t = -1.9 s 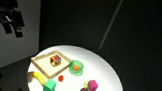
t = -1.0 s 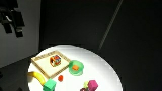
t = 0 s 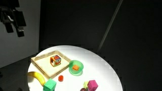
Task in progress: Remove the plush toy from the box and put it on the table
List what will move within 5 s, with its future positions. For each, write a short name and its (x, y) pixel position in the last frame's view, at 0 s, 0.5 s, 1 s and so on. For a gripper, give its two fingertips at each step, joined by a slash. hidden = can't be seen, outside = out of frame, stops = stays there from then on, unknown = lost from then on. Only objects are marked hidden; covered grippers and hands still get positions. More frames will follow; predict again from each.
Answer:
gripper: (20, 37)/(11, 33) (26, 35)/(17, 30) (32, 34)/(23, 29) (39, 35)/(32, 30) (45, 31)/(38, 27) (50, 31)/(44, 27) (53, 35)/(48, 32) (56, 41)/(50, 37) (57, 43)/(52, 39) (57, 44)/(52, 40) (57, 48)/(52, 44)

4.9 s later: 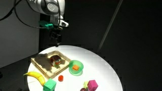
multicolored plush cube: (56, 61) (56, 61) (56, 61) (56, 61) (56, 61) (56, 61) (56, 61) (56, 61) (58, 60) (61, 58) (63, 58)
gripper: (57, 47)/(52, 43) (58, 51)/(53, 47) (60, 54)/(55, 50) (60, 57)/(55, 53) (58, 59)/(54, 55) (58, 60)/(53, 56) (58, 62)/(53, 58) (57, 61)/(54, 59) (57, 58)/(56, 56) (60, 56)/(59, 54) (62, 56)/(61, 55)

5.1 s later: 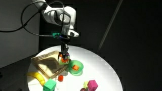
multicolored plush cube: (64, 59) (67, 64) (70, 69) (72, 74) (72, 77) (69, 79) (65, 81) (61, 83) stops
gripper: (63, 57)/(62, 55) (66, 62)/(65, 59) (69, 67)/(68, 64) (71, 72)/(70, 69) (71, 75)/(70, 72) (72, 77)/(71, 73) (73, 78)/(71, 70) (74, 73)/(70, 66) (72, 64)/(67, 59) (67, 59)/(61, 54) (62, 56)/(55, 52)

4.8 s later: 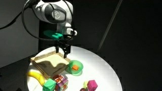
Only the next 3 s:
gripper: (65, 58)/(58, 53) (57, 54)/(49, 49) (47, 51)/(39, 47) (40, 48)/(31, 44) (36, 41)/(28, 37) (31, 38)/(24, 33) (29, 38)/(22, 33)

